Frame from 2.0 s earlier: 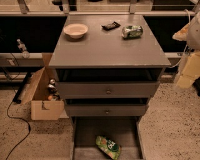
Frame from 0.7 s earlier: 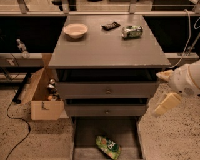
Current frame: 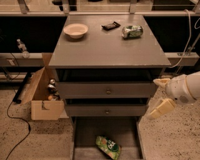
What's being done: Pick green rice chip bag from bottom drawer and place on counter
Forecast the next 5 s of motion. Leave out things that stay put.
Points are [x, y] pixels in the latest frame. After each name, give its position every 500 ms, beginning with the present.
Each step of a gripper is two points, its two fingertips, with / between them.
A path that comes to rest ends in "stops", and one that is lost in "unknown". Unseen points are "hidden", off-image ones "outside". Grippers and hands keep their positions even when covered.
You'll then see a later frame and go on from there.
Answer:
robot gripper with yellow fingers: [153, 81]/[148, 118] [151, 88]/[146, 124] [145, 99]/[138, 132] [139, 109]/[130, 139] [136, 113]/[126, 141] [137, 119]/[126, 145] [137, 127]/[123, 149] [135, 133]/[122, 151] [132, 135]/[120, 152] [129, 137]/[117, 151] [123, 138]/[113, 151]

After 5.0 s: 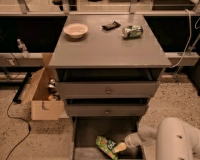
green rice chip bag: [108, 147] [108, 147] [107, 147] [106, 147] [104, 148] [105, 147] [109, 143] [116, 141] [119, 140] [122, 135] [126, 128]
robot gripper with yellow fingers: [123, 138]/[113, 151] [119, 139]/[109, 153] [116, 141]/[107, 154] [113, 144]/[106, 155] [111, 146]/[106, 154] [112, 145]/[108, 152] [117, 141]/[113, 147] [125, 138]/[122, 145] [128, 137]/[125, 145] [132, 131]/[129, 141] [136, 122]/[135, 133]

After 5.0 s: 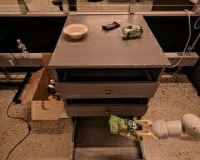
green rice chip bag: [126, 128] [129, 120] [130, 116] [133, 109] [138, 98] [139, 93] [140, 82] [139, 65] [135, 57] [129, 49] [120, 42]
robot gripper with yellow fingers: [136, 122]/[135, 133] [140, 112]/[139, 124] [142, 108]/[142, 120] [145, 100]/[145, 113] [151, 87]/[151, 100] [151, 83]/[152, 96] [152, 70]/[153, 83] [153, 53]/[152, 66] [149, 46]/[149, 57] [143, 38]/[142, 49] [133, 32]/[131, 42]

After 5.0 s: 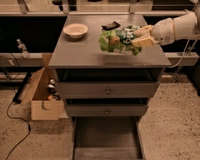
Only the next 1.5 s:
green rice chip bag: [120, 42] [116, 42] [116, 48] [118, 50]
robot gripper with yellow fingers: [133, 32]/[131, 42] [128, 33]/[126, 42] [124, 36]/[123, 44] [139, 24]/[133, 47]

